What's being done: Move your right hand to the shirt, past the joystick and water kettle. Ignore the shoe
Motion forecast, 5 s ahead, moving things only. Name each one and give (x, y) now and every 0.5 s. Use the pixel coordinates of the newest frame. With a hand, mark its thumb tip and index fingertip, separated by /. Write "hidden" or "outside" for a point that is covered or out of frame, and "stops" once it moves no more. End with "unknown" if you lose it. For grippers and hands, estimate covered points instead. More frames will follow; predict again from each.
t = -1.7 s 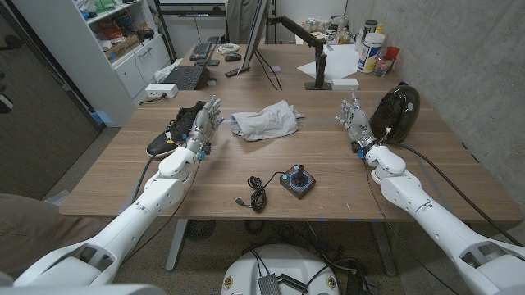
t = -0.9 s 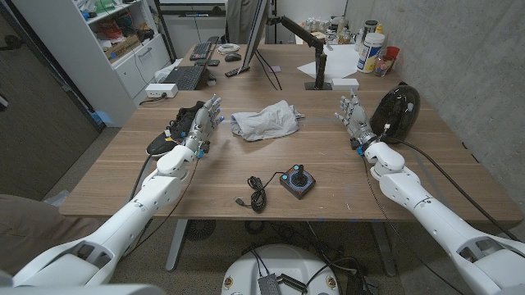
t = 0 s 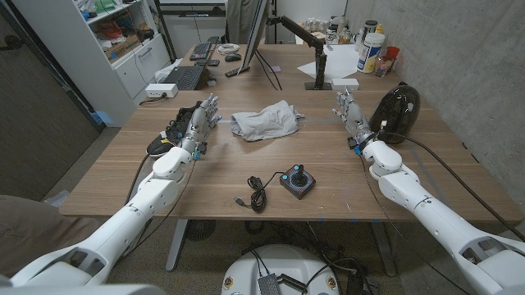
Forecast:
left robot hand: (221, 116)/(217, 98) (219, 117)/(216, 98) (218, 117)/(215, 98) (217, 118)/(213, 98) (217, 116)/(213, 96) (217, 114)/(213, 95) (216, 112)/(212, 92) (215, 108)/(211, 88) (213, 107)/(210, 86) (210, 109)/(208, 89) (207, 110)/(205, 90)
right robot hand: (333, 111)/(338, 93) (330, 106)/(331, 90) (326, 101)/(324, 87) (322, 96)/(317, 84) (311, 90)/(313, 84) (304, 92)/(308, 82) (297, 97)/(302, 81) (290, 102)/(295, 82) (285, 105)/(289, 81) (281, 106)/(284, 79) (277, 108)/(278, 79)

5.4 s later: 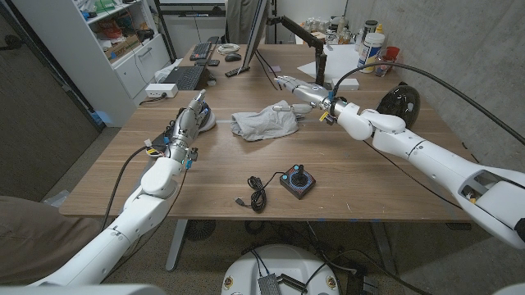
left robot hand: (205, 111)/(203, 90) (203, 111)/(200, 89) (201, 111)/(197, 88) (200, 111)/(196, 88) (201, 111)/(197, 89) (201, 112)/(198, 91) (202, 113)/(199, 92) (203, 116)/(200, 94) (203, 118)/(200, 98) stops
right robot hand: (273, 108)/(274, 79) (270, 109)/(270, 80) (267, 109)/(267, 81) (264, 110)/(263, 82) (263, 111)/(261, 83) (261, 111)/(260, 84) (260, 111)/(258, 84) (261, 110)/(259, 83) (261, 110)/(259, 84) (259, 111)/(257, 86) (258, 114)/(256, 89)

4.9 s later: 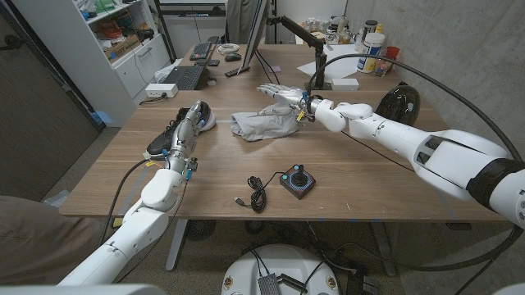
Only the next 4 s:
left robot hand: (201, 122)/(199, 101) (201, 123)/(199, 101) (199, 124)/(195, 102) (199, 124)/(194, 102) (198, 124)/(193, 103) stops
right robot hand: (258, 113)/(257, 88) (257, 116)/(255, 91) (254, 117)/(254, 93) (254, 118)/(255, 94) (253, 118)/(255, 96) (253, 119)/(255, 98) stops

